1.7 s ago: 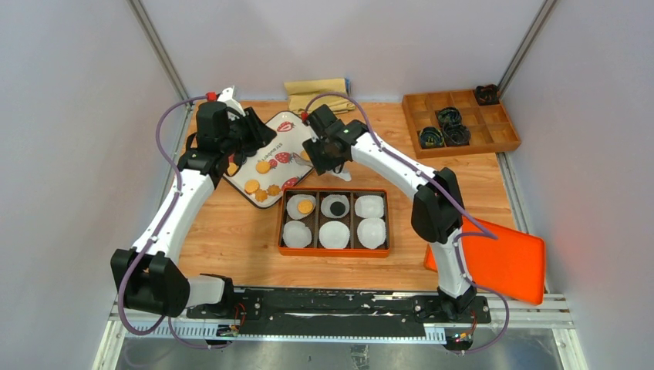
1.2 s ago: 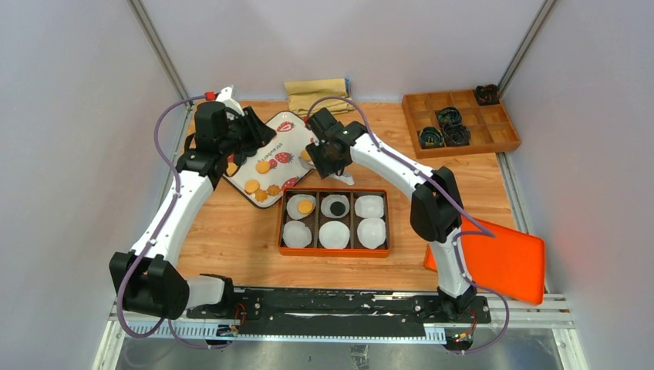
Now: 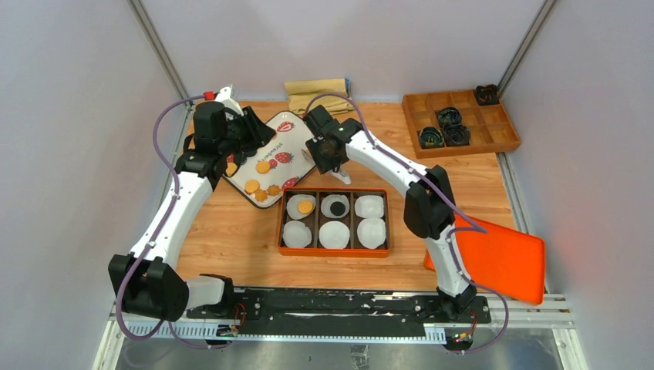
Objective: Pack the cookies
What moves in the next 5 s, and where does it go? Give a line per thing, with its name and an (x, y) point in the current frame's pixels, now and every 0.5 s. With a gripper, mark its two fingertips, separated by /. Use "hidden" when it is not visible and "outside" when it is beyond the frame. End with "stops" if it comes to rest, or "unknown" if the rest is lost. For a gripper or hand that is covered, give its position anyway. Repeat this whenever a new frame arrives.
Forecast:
metal tongs with white handle: (326, 166) (357, 195) (381, 220) (388, 232) (382, 233) (370, 241) (363, 246) (366, 247) (366, 247) (365, 246) (369, 234)
round golden cookie: (309, 153) (335, 175) (359, 197) (370, 210) hidden hidden hidden hidden (368, 205) hidden hidden
robot's left gripper: (267, 133)/(275, 131) (264, 134)/(272, 132) (263, 134)/(271, 132) (264, 135)/(272, 133) (264, 136)/(273, 134) (264, 136)/(273, 134) (264, 136)/(272, 134) (263, 142)/(272, 140) (265, 145)/(273, 144) stops
robot's right gripper: (324, 171)/(335, 166) (356, 182)/(369, 176) (379, 229)/(392, 224) (387, 232)/(400, 226) (379, 231)/(400, 222) (371, 233)/(393, 224) (347, 254)/(367, 243) (344, 256)/(370, 244) (358, 259)/(387, 248) (360, 258)/(377, 252) (365, 252)/(377, 248)

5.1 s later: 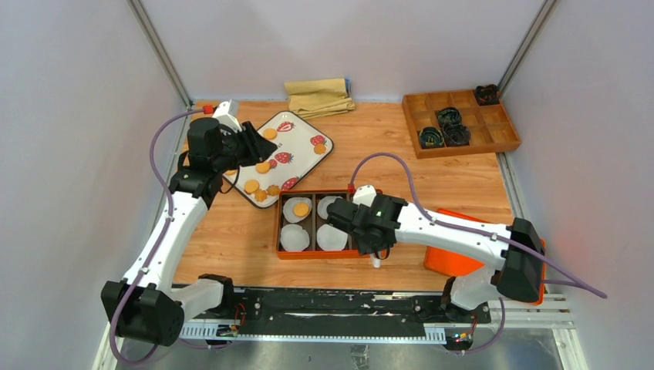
metal tongs with white handle: (371, 230) (374, 229) (372, 226) (369, 234) (367, 244) (369, 237) (368, 234) (368, 233) (366, 225) (360, 210) (333, 174)
robot's right gripper: (368, 247)/(380, 244) (376, 244)/(387, 241) (372, 238)/(384, 235) (361, 239)/(379, 234) (355, 250)/(383, 240) (354, 248)/(381, 239) (350, 241)/(377, 234) (355, 233)/(377, 229) (358, 226)/(372, 224) (356, 213)/(368, 211) (323, 172)/(339, 167)

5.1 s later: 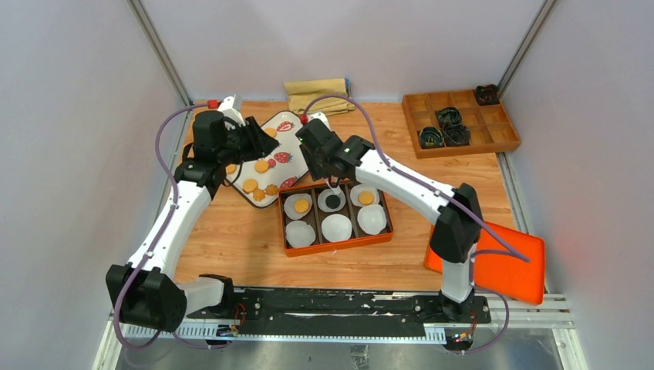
metal tongs with white handle: (325, 164) (306, 161) (291, 172) (282, 173) (285, 174) (306, 169) (322, 204) (328, 233) (328, 243) (323, 236) (303, 215)
round golden cookie: (262, 167) (262, 167) (262, 167) (263, 164) (266, 163) (280, 154) (288, 185) (294, 217) (298, 231) (300, 235) (299, 236)
robot's left gripper: (270, 143)/(278, 142) (241, 137)/(251, 134) (230, 138)/(240, 134) (233, 138)/(244, 135) (235, 138)/(246, 135) (237, 138)/(247, 134) (244, 137)/(254, 134) (245, 137)/(255, 134) (245, 137)/(255, 134) (245, 137)/(256, 134) (235, 126)/(247, 122)
robot's right gripper: (318, 170)/(333, 164) (302, 166)/(315, 158) (288, 184)/(299, 178) (281, 183)/(292, 176) (285, 183)/(294, 177) (301, 175)/(311, 169) (320, 226)/(329, 217) (326, 245)/(335, 236) (324, 249)/(334, 240) (323, 248)/(334, 238) (299, 222)/(310, 212)

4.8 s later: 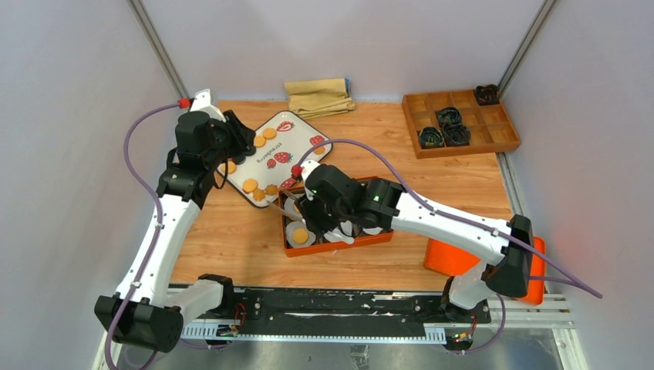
metal tongs with white handle: (314, 220) (280, 204) (279, 199) (277, 198) (277, 197) (296, 179) (335, 211) (362, 238) (364, 244) (358, 245) (354, 233)
round golden cookie: (249, 185) (249, 185) (249, 185) (250, 185) (250, 184) (267, 161) (306, 189) (335, 215) (341, 223) (337, 227) (336, 229)
robot's left gripper: (242, 134)/(253, 131) (215, 114)/(226, 108) (215, 116)/(226, 110) (217, 119)/(229, 113) (219, 121)/(231, 115) (221, 119)/(233, 113) (235, 125)/(245, 121) stops
robot's right gripper: (309, 227)/(320, 216) (278, 214)/(287, 205) (277, 202)/(287, 194) (275, 206)/(285, 198) (274, 204)/(283, 197) (291, 184)/(301, 177) (348, 217)/(358, 210) (359, 247)/(370, 240) (360, 249)/(372, 242) (354, 249)/(368, 240) (351, 242)/(366, 233)

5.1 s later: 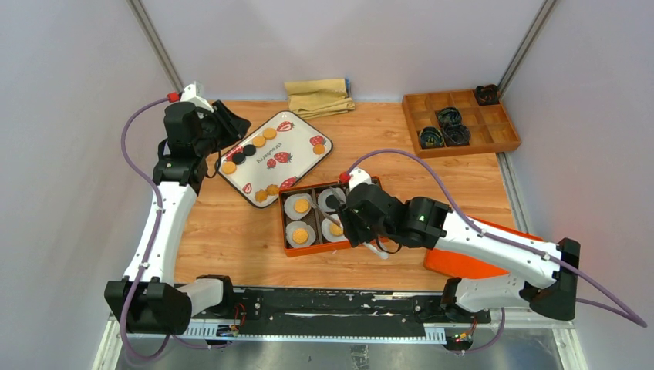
metal tongs with white handle: (354, 228) (320, 179) (332, 159) (332, 160) (334, 160) (357, 159) (391, 205) (396, 230) (396, 230) (396, 210) (393, 166)
round golden cookie: (318, 149) hidden (318, 149) (320, 149) (321, 148) (338, 136) (365, 180) (372, 208) (375, 218) stops
robot's left gripper: (239, 126)/(249, 121) (234, 108)/(242, 103) (233, 116)/(242, 111) (234, 118)/(243, 113) (234, 117)/(243, 112) (235, 119)/(244, 114) (245, 125)/(253, 121) (257, 128)/(266, 124) stops
robot's right gripper: (345, 232)/(361, 222) (314, 187)/(328, 179) (326, 163)/(337, 159) (327, 167)/(338, 163) (331, 167)/(340, 163) (339, 154)/(349, 150) (385, 208)/(396, 205) (390, 244)/(401, 241) (388, 241)/(401, 238) (390, 230)/(397, 228) (387, 172)/(393, 172)

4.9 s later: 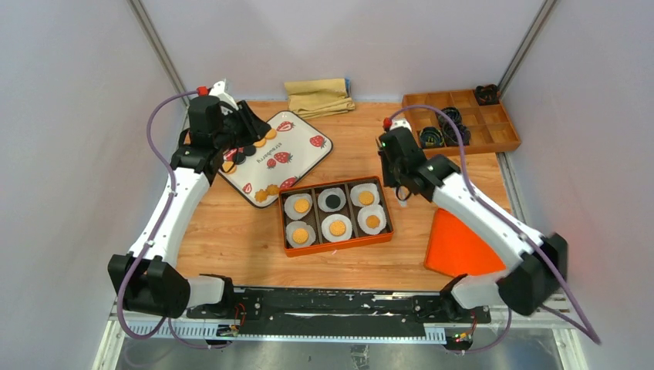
metal tongs with white handle: (393, 170) (386, 135) (384, 144) (384, 146) (384, 146) (384, 146) (384, 146) (384, 146) (384, 146) (384, 146) hidden
orange box lid: (486, 257) (486, 257) (486, 257) (486, 257) (486, 257) (486, 257) (484, 255) (473, 221) (427, 178) (373, 167) (369, 158)
robot's left gripper: (262, 128)/(270, 126) (262, 130)/(270, 128) (264, 132)/(272, 129) (269, 130)/(279, 127) (287, 133)/(297, 132) (288, 135)/(298, 134) (287, 135)/(297, 134) (290, 136)/(300, 136) (315, 135)/(325, 137) (328, 144)/(335, 146) (320, 151)/(330, 153)
robot's right gripper: (387, 176)/(393, 175) (384, 143)/(389, 143) (378, 152)/(392, 151) (392, 151)/(412, 150) (419, 219)/(433, 221) (421, 236)/(434, 239) (427, 236)/(430, 237) (426, 201)/(426, 201) (377, 179)/(377, 179) (339, 195)/(339, 195) (342, 193)/(342, 193)

